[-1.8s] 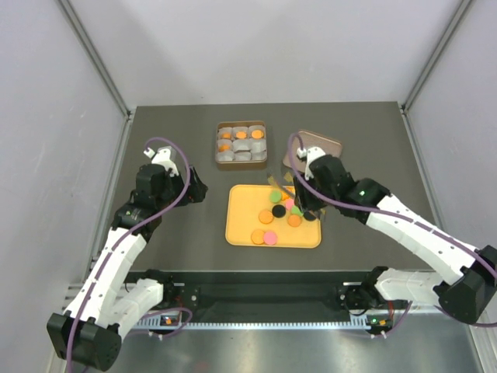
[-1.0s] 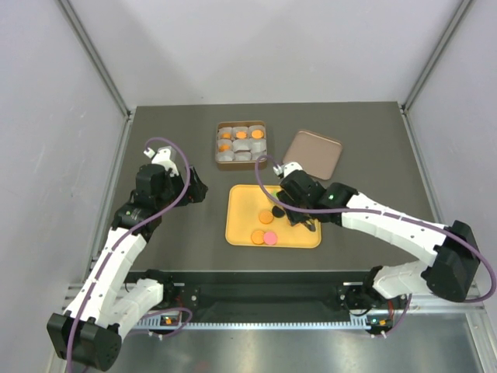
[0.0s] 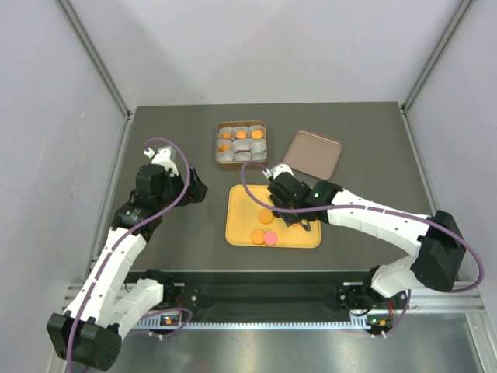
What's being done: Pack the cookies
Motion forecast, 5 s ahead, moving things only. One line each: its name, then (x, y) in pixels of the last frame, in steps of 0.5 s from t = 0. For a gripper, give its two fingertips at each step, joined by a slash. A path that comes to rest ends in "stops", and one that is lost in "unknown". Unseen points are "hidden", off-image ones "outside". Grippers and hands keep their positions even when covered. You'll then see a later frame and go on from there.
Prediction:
metal tongs: (287, 210) (287, 209) (281, 197) (266, 171) (253, 154) (252, 154) (255, 159) (273, 182) (291, 206) (289, 222) (287, 226)
green round cookie: hidden hidden hidden (249, 158) (242, 145) stops
robot's right gripper: (288, 216)/(298, 209) (290, 217)/(299, 211) (285, 207)/(293, 201) (262, 170)/(271, 165) (254, 161)/(261, 157) (253, 160)/(261, 156) (252, 160)/(262, 156) (267, 156)/(278, 153) (300, 211)/(310, 207) (287, 233)/(296, 228) (286, 237)/(295, 231)

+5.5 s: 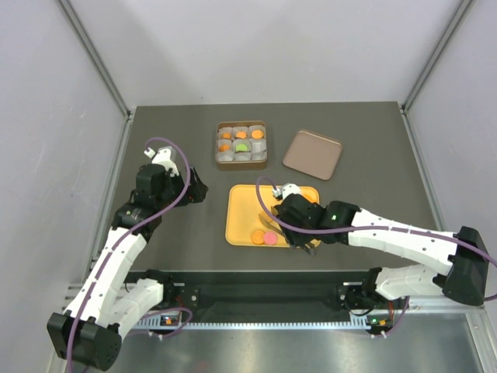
metal tongs: (287, 230) (286, 231) (285, 232) (285, 224) (285, 211) (283, 196) (276, 174) (269, 152) stops
orange round cookie: (266, 217) (266, 216) (266, 216) (266, 207) (264, 195) (263, 180) (260, 159) (257, 138) stops
robot's right gripper: (288, 239)/(298, 233) (288, 242)/(298, 236) (287, 241)/(297, 235) (288, 239)/(296, 233) (288, 230)/(295, 225) (284, 195)/(291, 191) (267, 158)/(275, 155) stops

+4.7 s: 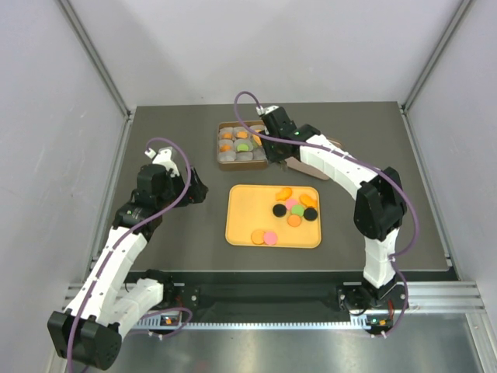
metal tongs: (269, 152) (269, 152) (269, 152) (269, 152) (269, 152) (270, 157) (278, 194) (287, 226) (290, 236) (292, 241) (293, 243)
robot's right gripper: (270, 158)/(278, 155) (270, 157)/(279, 154) (270, 158)/(279, 155) (270, 158)/(280, 155) (270, 158)/(280, 155) (269, 158)/(279, 154) (277, 203)/(287, 197) (290, 236)/(299, 229) (295, 247)/(305, 239) (297, 252)/(307, 243) (297, 254)/(306, 246)

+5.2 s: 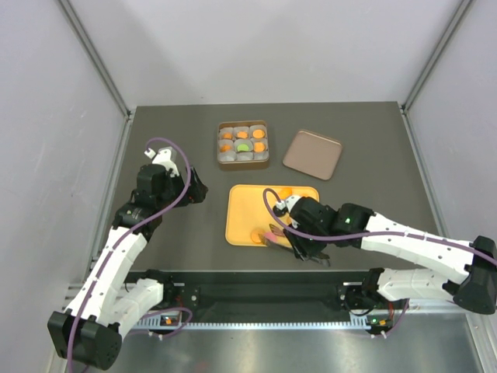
metal tongs: (294, 245) (296, 244) (293, 226) (278, 177) (253, 146) (244, 152) (242, 153) (242, 155) stops
pink round cookie: (270, 237) (273, 235) (274, 219) (259, 165) (239, 135) (234, 143) (232, 146) (232, 148) (233, 152) (229, 156) (228, 159)
robot's right gripper: (297, 254)/(306, 247) (300, 251)/(307, 245) (299, 237)/(307, 231) (280, 181)/(288, 177) (252, 153)/(260, 150) (246, 162)/(252, 160) (243, 161)/(250, 159) (244, 165)/(251, 163) stops

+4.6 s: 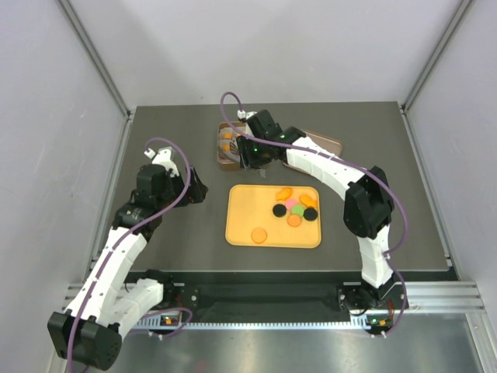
metal tongs: (242, 158) (251, 156) (273, 176) (280, 230) (277, 237) (277, 240) (275, 234) (269, 205) (262, 175) (256, 156) (253, 159)
orange round cookie: (259, 235) (259, 235) (259, 235) (259, 235) (259, 235) (259, 235) (257, 227) (253, 195) (248, 164) (244, 145) (242, 149)
robot's right gripper: (242, 167)/(251, 164) (245, 164)/(255, 161) (278, 186)/(288, 181) (283, 240)/(293, 233) (280, 245)/(291, 238) (280, 250)/(290, 241) (283, 251)/(292, 243) (285, 237)/(293, 232) (268, 170)/(276, 167) (256, 162)/(263, 159) (255, 165)/(262, 162)

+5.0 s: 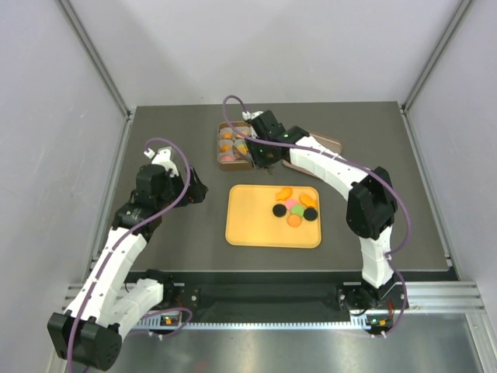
metal tongs: (253, 159) (254, 160) (255, 160) (255, 159) (255, 159) (255, 158) (265, 163) (293, 190) (295, 211) (295, 216) (295, 218)
robot's right gripper: (255, 165)/(262, 162) (256, 167)/(263, 164) (256, 166)/(265, 163) (255, 166)/(264, 162) (255, 166)/(264, 162) (255, 166)/(265, 163) (262, 161)/(272, 157) (296, 207)/(307, 203) (296, 220)/(307, 215) (297, 224)/(307, 219) (297, 226)/(308, 221)

